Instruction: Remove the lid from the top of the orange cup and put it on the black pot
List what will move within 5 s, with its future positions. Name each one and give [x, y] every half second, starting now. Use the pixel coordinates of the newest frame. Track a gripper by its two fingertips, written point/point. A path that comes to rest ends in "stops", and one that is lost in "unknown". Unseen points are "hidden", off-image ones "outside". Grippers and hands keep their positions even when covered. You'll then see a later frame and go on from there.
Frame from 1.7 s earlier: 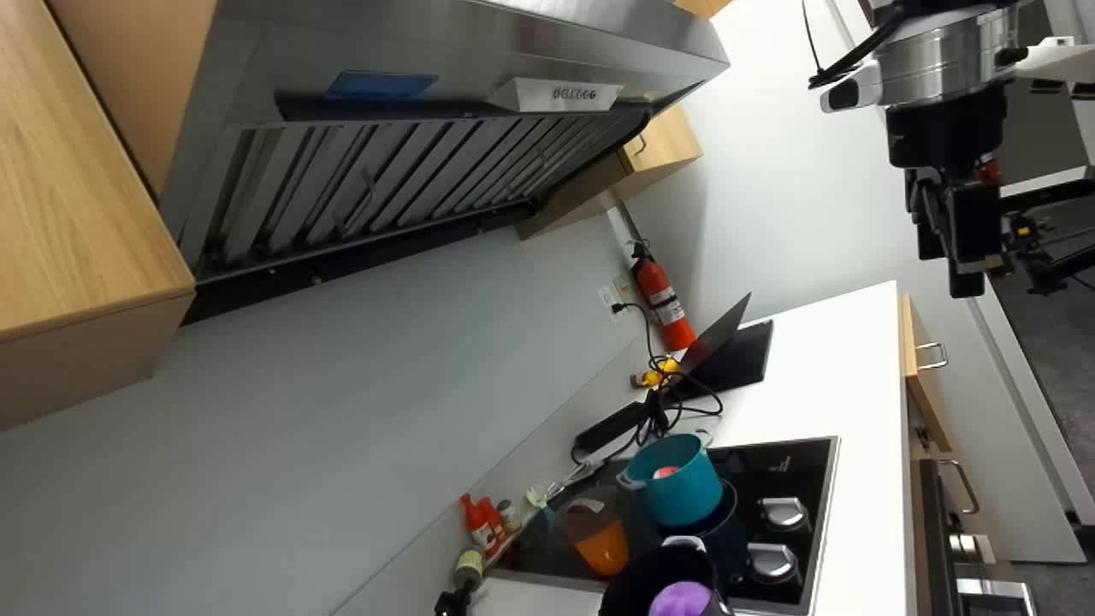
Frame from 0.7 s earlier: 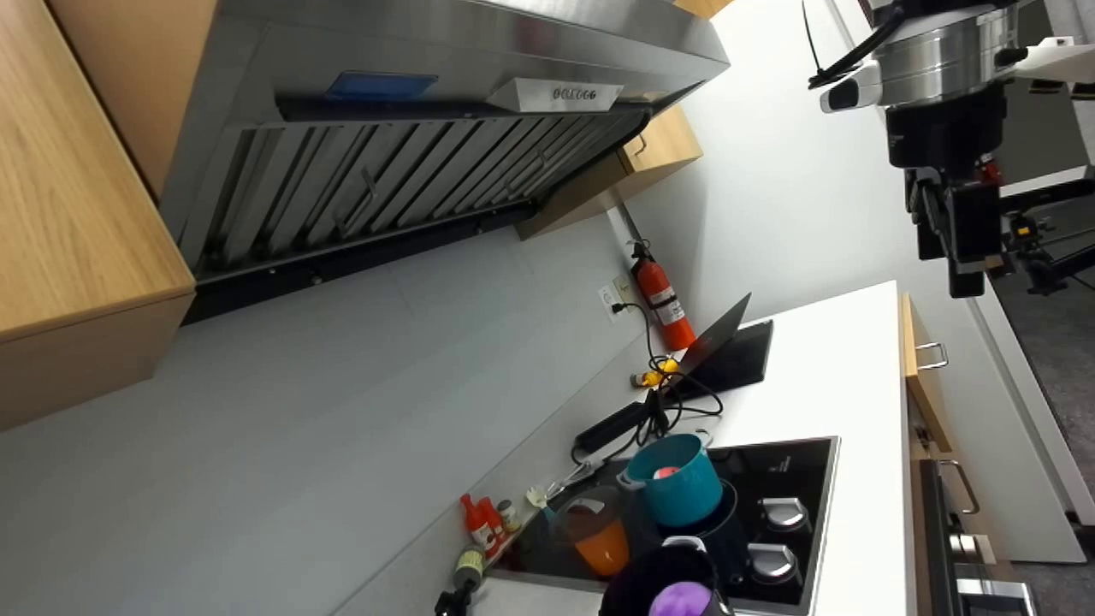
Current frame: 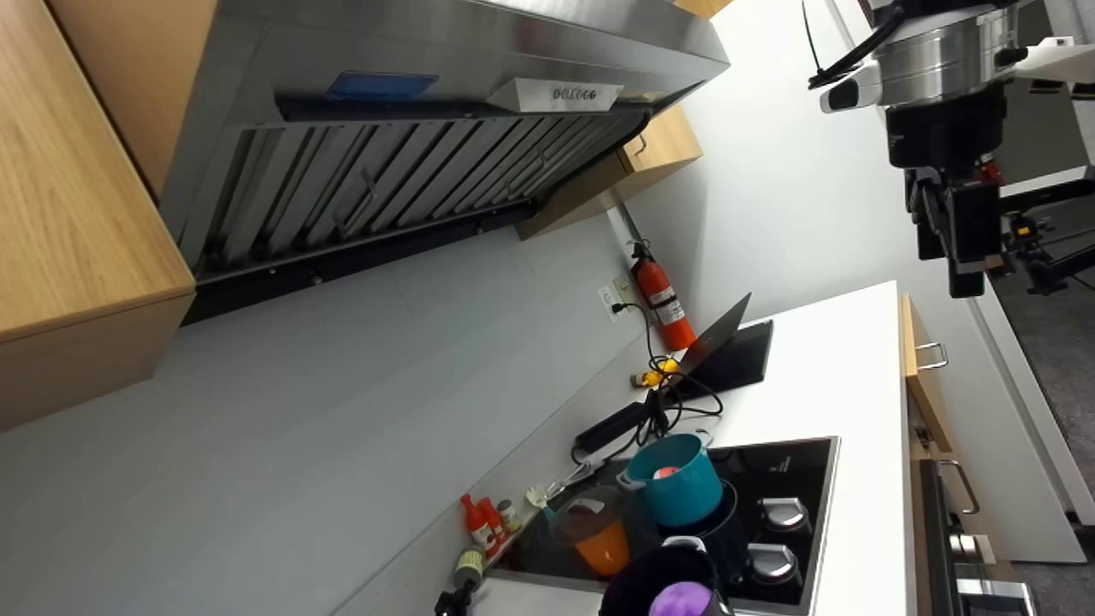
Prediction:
gripper: [934, 258]/[964, 293] [934, 258]/[964, 293] [943, 329]/[1008, 386] [1024, 418]/outside [1024, 418]/outside [1015, 415]/outside [892, 382]/[938, 469] [849, 378]/[876, 457] [857, 381]/[883, 459] [781, 382]/[785, 452] [705, 384]/[693, 447]

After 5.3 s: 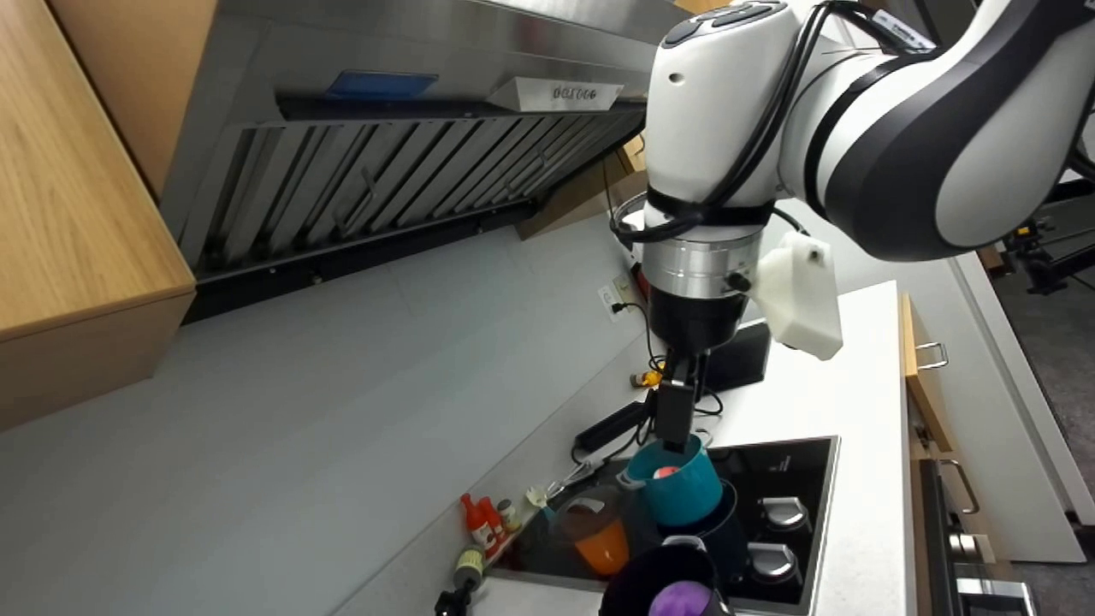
gripper: [690, 387]/[675, 448] [690, 389]/[676, 451] [672, 379]/[653, 436] [628, 402]/[601, 455] [621, 443]/[592, 498] [600, 444]/[566, 493] [595, 453]/[560, 501] [597, 454]/[562, 502] [603, 461]/[568, 509] [597, 466]/[561, 513] [594, 483]/[557, 531]

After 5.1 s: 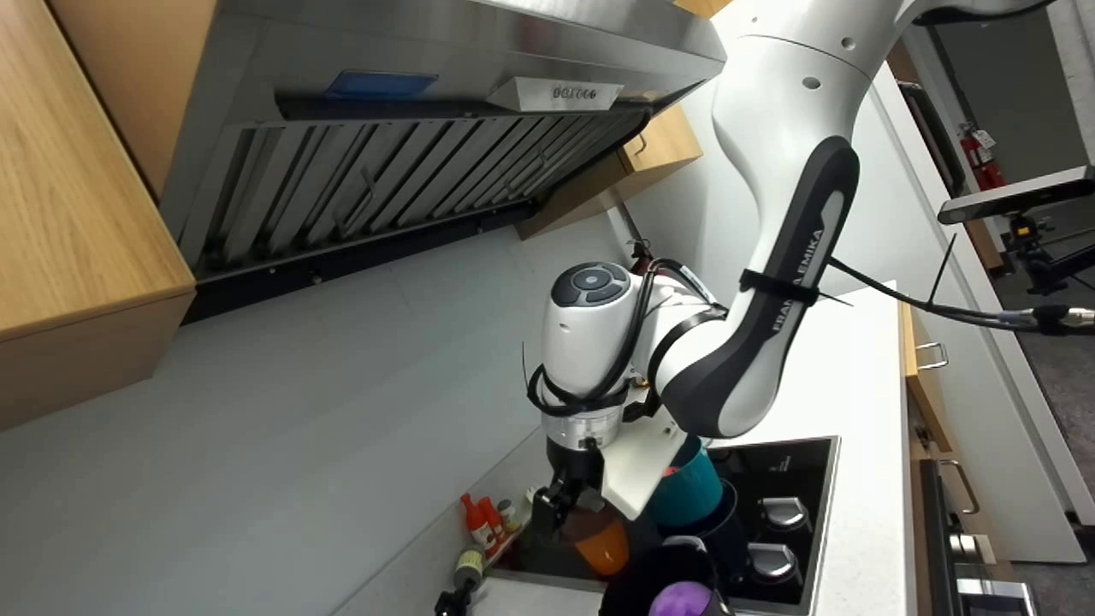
glass lid with silver handle: [589, 512] [581, 512] [574, 513] [566, 503] [564, 499] [582, 512] [600, 520] [617, 530] [627, 541] [651, 567] [654, 568]
gripper: [593, 488]/[556, 537] [579, 501]/[554, 532] [573, 501]/[568, 508] [567, 496]/[561, 503] [561, 479]/[555, 486] [577, 502]/[572, 510] [596, 502]/[591, 511] [613, 512]/[608, 522] [621, 520]/[616, 531] [646, 549]/[642, 561] [647, 548]/[643, 560]

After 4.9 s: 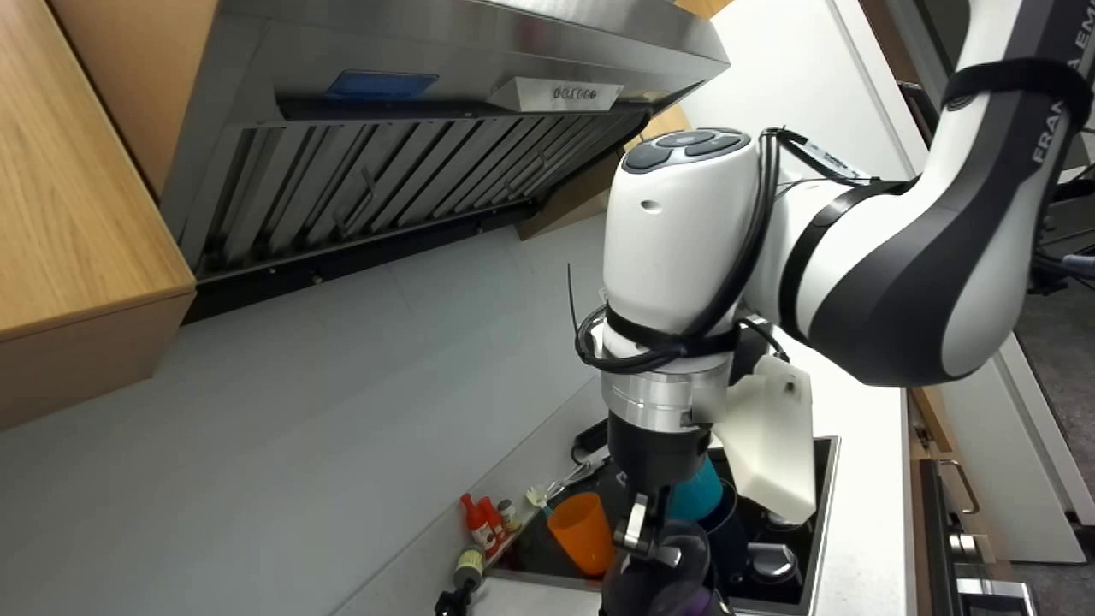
gripper: [647, 550]/[643, 562] [641, 538]/[637, 549] [631, 539]/[626, 550] [635, 553]/[631, 565] [641, 538]/[626, 587] [644, 515]/[622, 594] [655, 468]/[634, 537] [688, 429]/[667, 495] [716, 363]/[695, 431] [731, 295]/[711, 361] [732, 280]/[710, 346]

